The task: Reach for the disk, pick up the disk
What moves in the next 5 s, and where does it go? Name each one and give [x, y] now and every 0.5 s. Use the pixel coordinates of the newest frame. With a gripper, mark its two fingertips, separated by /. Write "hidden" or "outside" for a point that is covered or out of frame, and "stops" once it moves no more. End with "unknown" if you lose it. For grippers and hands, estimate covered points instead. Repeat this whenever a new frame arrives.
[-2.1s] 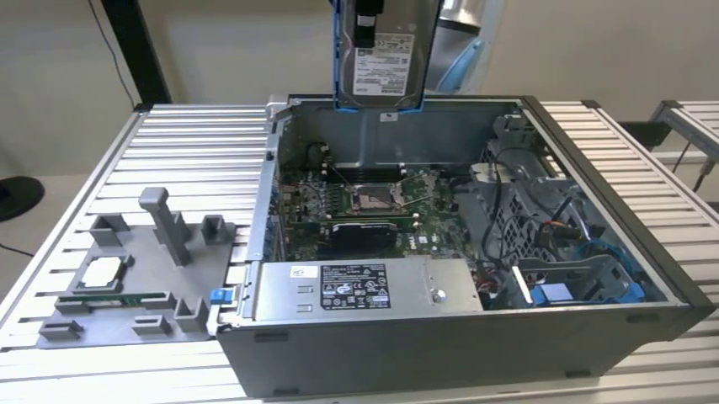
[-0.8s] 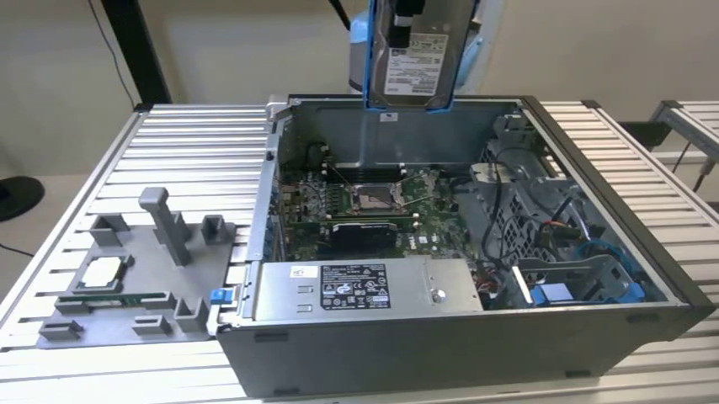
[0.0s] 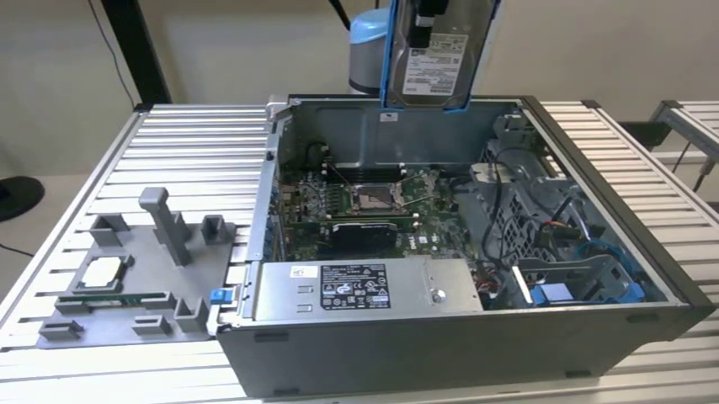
hard disk in blue caddy: [437, 48] [448, 48] [459, 48] [471, 48] [482, 48] [493, 48] [504, 48] [515, 48] [521, 48] [526, 48] [529, 49]
gripper: [422, 44]/[422, 44] [433, 44]/[433, 44] [445, 44]/[445, 44] [455, 44]/[455, 44] [466, 44]/[466, 44] [477, 45]/[477, 45] [488, 45]/[488, 45] [499, 45]/[499, 45] [509, 45]/[509, 45] stops

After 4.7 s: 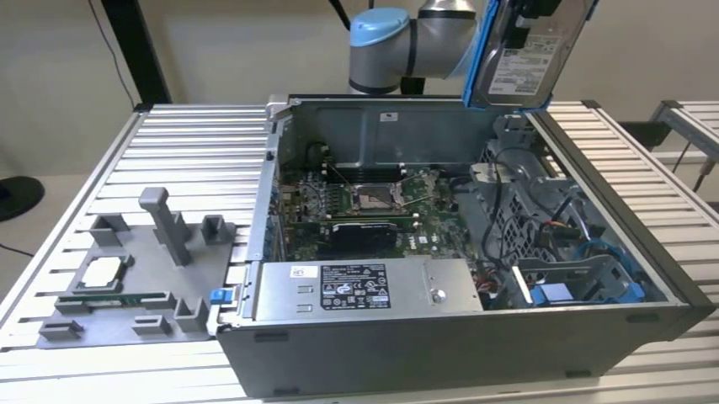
hard disk in blue caddy: [528, 48] [530, 49] [532, 49] [533, 50] [536, 51] [541, 53] [545, 57] [550, 60] [555, 63] [560, 67] [565, 70]
gripper: [512, 45]/[512, 45] [512, 45]/[512, 45] [513, 46]/[513, 46] [515, 48]/[515, 48] [518, 51]/[518, 51] [521, 54]/[521, 54] [525, 58]/[525, 58] [529, 62]/[529, 62] [534, 66]/[534, 66] [538, 71]/[538, 71] [543, 76]/[543, 76]

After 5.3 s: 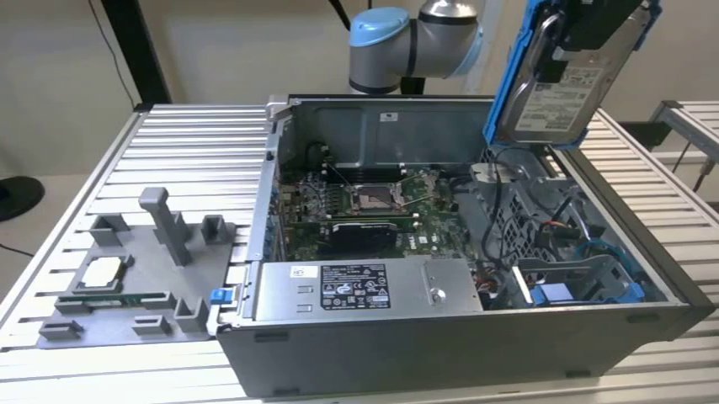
hard disk in blue caddy: [568, 72] [577, 78] [584, 84] [591, 88] [598, 93] [603, 98] [609, 103] [617, 110] [627, 118] [636, 126] [643, 131]
gripper: [546, 79]/[546, 79] [553, 85]/[553, 85] [558, 91]/[558, 91] [564, 97]/[564, 97] [570, 103]/[570, 103] [576, 109]/[576, 109] [583, 114]/[583, 114] [592, 121]/[592, 121] [602, 131]/[602, 131] [611, 140]/[611, 140] [616, 146]/[616, 146]

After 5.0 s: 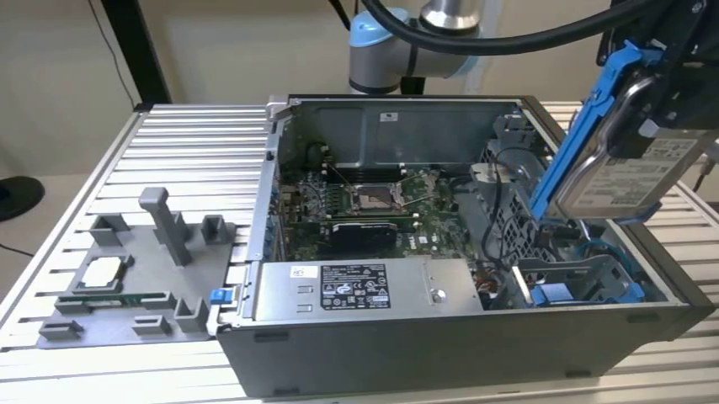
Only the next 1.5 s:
hard disk in blue caddy: [643, 131] [648, 135] [653, 139] [658, 141]
gripper: [616, 146]/[616, 146] [621, 149]/[621, 149] [628, 154]/[628, 154] [632, 155]/[632, 155]

